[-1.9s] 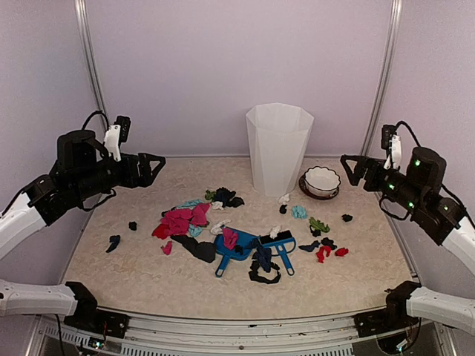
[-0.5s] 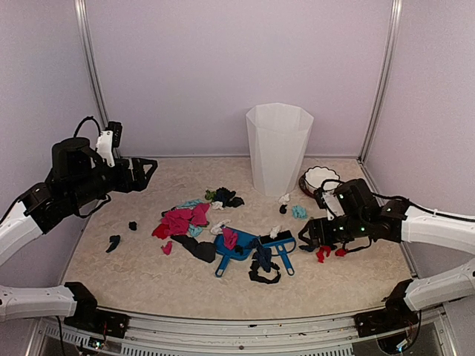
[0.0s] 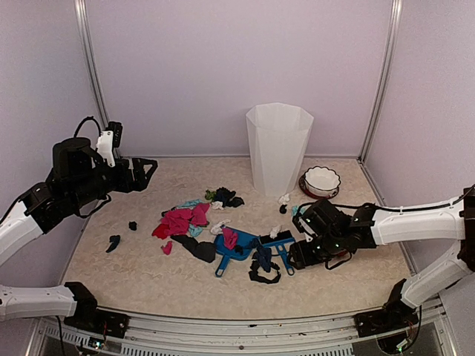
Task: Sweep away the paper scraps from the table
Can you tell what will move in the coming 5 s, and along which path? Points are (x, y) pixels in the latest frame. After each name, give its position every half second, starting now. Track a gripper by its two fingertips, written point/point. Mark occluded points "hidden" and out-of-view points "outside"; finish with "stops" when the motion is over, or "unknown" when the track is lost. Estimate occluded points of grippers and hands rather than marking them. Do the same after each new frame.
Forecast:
blue hand brush: (280, 245) (280, 245) (280, 245) (281, 244) (289, 240) (292, 223) (269, 210) (244, 210) (229, 220) (224, 221) (222, 221)
narrow white scrap: (275, 231) (275, 231) (275, 231) hidden hidden (284, 225) hidden hidden hidden hidden hidden
robot's left gripper: (130, 163)/(156, 164) (130, 164)/(156, 165) (125, 162)/(152, 162) (124, 161)/(151, 161) (124, 162)/(151, 162) (125, 162)/(152, 162) (143, 171)/(167, 171) (182, 185)/(196, 182) (207, 211)/(221, 209) (212, 223)/(223, 221) (217, 221)/(222, 220)
robot's right gripper: (288, 262)/(304, 257) (283, 265)/(299, 261) (281, 265)/(293, 262) (287, 264)/(290, 262) (298, 258)/(301, 257) (305, 238)/(308, 237) (287, 227)/(290, 225) (263, 226)/(265, 222) (249, 230)/(250, 226) (245, 228)/(245, 224) (245, 227)/(245, 223)

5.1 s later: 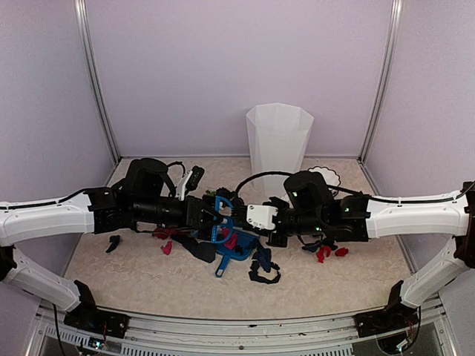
blue hand brush: (222, 221) (221, 218) (211, 206) (200, 193) (201, 189) (207, 189) (210, 190) (207, 189) stops
robot's left gripper: (218, 220)/(222, 219) (219, 218)/(220, 218) (205, 210)/(206, 210) (193, 191)/(194, 191) (199, 191)/(200, 192) (204, 188)/(204, 188) (209, 190)/(209, 190) (205, 188)/(205, 188) stops
robot's right gripper: (244, 227)/(245, 223) (243, 227)/(244, 218) (249, 222)/(261, 198) (261, 207)/(276, 193) (268, 198)/(275, 184) (260, 188)/(257, 178) (237, 189)/(234, 185) (233, 191)/(231, 189) (232, 189)/(231, 187) stops

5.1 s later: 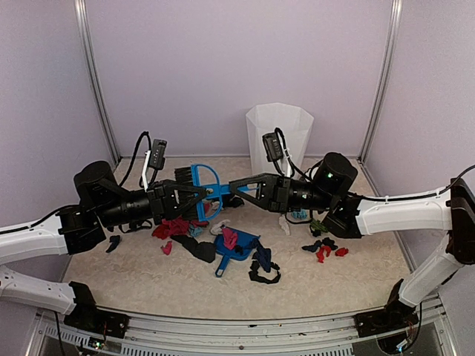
blue hand brush: (206, 192) (243, 185) (270, 192) (279, 203) (281, 201) (283, 202) (284, 202) (289, 197) (303, 181) (304, 180) (303, 184)
blue dustpan: (235, 247) (235, 247) (235, 247) (235, 247) (235, 247) (235, 247) (238, 245) (245, 238) (244, 225) (243, 201) (237, 188)
pink crumpled scrap: (229, 237) (229, 237) (229, 237) (229, 237) (229, 237) (230, 238) (235, 238) (249, 233) (233, 221) (235, 218) (233, 235)
tiny black scrap: (238, 249) (238, 249) (238, 249) (238, 249) (238, 249) (239, 249) (242, 248) (251, 244) (231, 232) (227, 230) (224, 246)
robot's left gripper: (204, 190)/(205, 192) (190, 189)/(201, 191) (184, 224)/(203, 221) (204, 263)/(225, 264) (214, 264)/(234, 267) (214, 269)/(231, 272) (224, 270)/(227, 270) (230, 263)/(233, 263) (230, 252)/(233, 251) (234, 235)/(234, 232) (228, 221)/(227, 218)
robot's right gripper: (230, 188)/(230, 188) (264, 175)/(264, 175) (291, 195)/(291, 195) (293, 199)/(294, 199) (299, 196)/(299, 196) (299, 198)/(300, 198) (299, 200)/(300, 199) (305, 194)/(305, 194) (317, 181)/(318, 181) stops

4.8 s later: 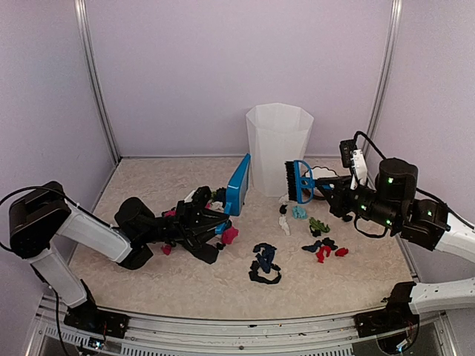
blue hand brush: (304, 182) (301, 185) (302, 193) (303, 196) (301, 200) (300, 198) (302, 193) (305, 192) (311, 196) (312, 200) (308, 204)
blue dustpan: (236, 189) (237, 185) (250, 203) (240, 236) (239, 247) (242, 250) stops
tiny black scrap: (220, 245) (232, 247) (232, 247) hidden hidden hidden hidden hidden hidden hidden hidden
robot's left gripper: (229, 223)/(228, 219) (230, 220)/(229, 218) (233, 245)/(235, 245) (214, 271)/(217, 272) (214, 275)/(217, 277) (220, 270)/(225, 273) (218, 262)/(238, 271) (216, 268)/(240, 281) (209, 267)/(233, 278) (219, 269)/(241, 282) (219, 267)/(235, 275)
robot's right gripper: (318, 182)/(319, 181) (315, 185)/(316, 185) (315, 191)/(316, 191) (316, 194)/(316, 194) (312, 199)/(313, 198) (313, 196)/(313, 196) (316, 193)/(316, 193) (316, 193)/(316, 192) (326, 194)/(326, 194) (326, 201)/(326, 201) (320, 203)/(321, 203)

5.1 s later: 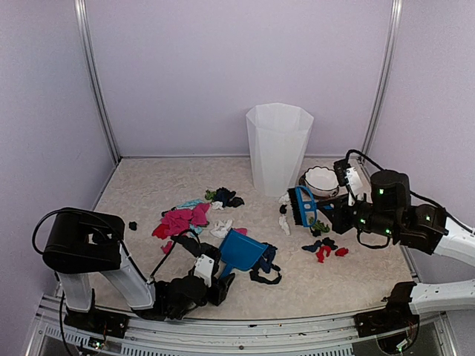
blue hand brush: (307, 205) (306, 205) (307, 205) (309, 197) (307, 193) (265, 187) (206, 188) (161, 196) (132, 212) (131, 232) (140, 242)
blue dustpan: (242, 251) (242, 251) (240, 251) (240, 226) (215, 181) (147, 141) (118, 154) (93, 156) (87, 156) (92, 159) (92, 158)
robot's left gripper: (219, 268)/(233, 275) (221, 268)/(232, 273) (224, 269)/(229, 271) (225, 251)/(230, 253) (202, 203)/(208, 205) (131, 160)/(136, 160) (106, 175)/(111, 174) (83, 176)/(88, 174) (83, 176)/(88, 174) (87, 177)/(92, 175) (88, 177)/(92, 175)
robot's right gripper: (320, 204)/(320, 204) (319, 204)/(320, 204) (320, 203)/(320, 203) (323, 194)/(323, 194) (321, 193)/(321, 193) (279, 183)/(279, 183) (216, 185)/(216, 184) (172, 199)/(172, 199) (144, 215)/(143, 214) (144, 235)/(144, 235) (152, 246)/(152, 245)

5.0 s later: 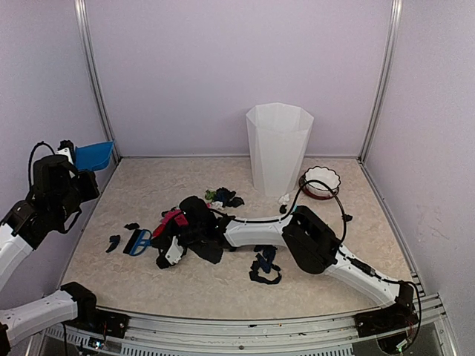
blue hand brush: (141, 243) (168, 247) (186, 238) (199, 230) (206, 229) (213, 222) (237, 201) (263, 183) (264, 177) hidden hidden
blue dustpan: (92, 158) (100, 169) (103, 196) (109, 223) (127, 232) (161, 231) (207, 223) (218, 216) (181, 179) (155, 159) (142, 153)
large pink scrap: (185, 218) (186, 218) (186, 218) (186, 218) (186, 218) (190, 219) (211, 223) stops
red scrap: (161, 231) (167, 234) (168, 234) (168, 234) (169, 234) (174, 234) hidden hidden (191, 235) stops
long black scrap: (202, 248) (202, 248) (203, 248) (203, 248) (203, 248) (203, 249) (219, 257) stops
small black scrap: (132, 226) (132, 228) (131, 228) (131, 228) (133, 228) hidden hidden hidden (186, 228) stops
small dark navy scrap: (114, 243) (114, 243) (114, 243) (114, 243) hidden hidden hidden hidden (172, 236) stops
white crumpled scrap: hidden hidden hidden (221, 228) (221, 228) (221, 228) (231, 230) stops
light blue scrap: hidden (196, 231) (196, 231) (196, 231) (196, 231) (198, 232) (219, 240) stops
robot's left gripper: (88, 177)/(93, 175) (99, 182)/(103, 180) (103, 217)/(106, 214) (106, 240)/(108, 236) (123, 248)/(126, 244) (157, 246)/(160, 243) (200, 237)/(203, 234) (210, 232)/(215, 230) (175, 204)/(180, 203) (139, 166)/(143, 166) (122, 167)/(127, 166)
robot's right gripper: (154, 246)/(153, 246) (179, 253)/(179, 252) (204, 233)/(203, 232) (221, 239)/(221, 238) (226, 233)/(226, 232) (234, 229)/(234, 228) (259, 210)/(259, 210) (284, 192)/(284, 191) (287, 178)/(287, 177) (244, 158)/(245, 158) (226, 180)/(227, 179)

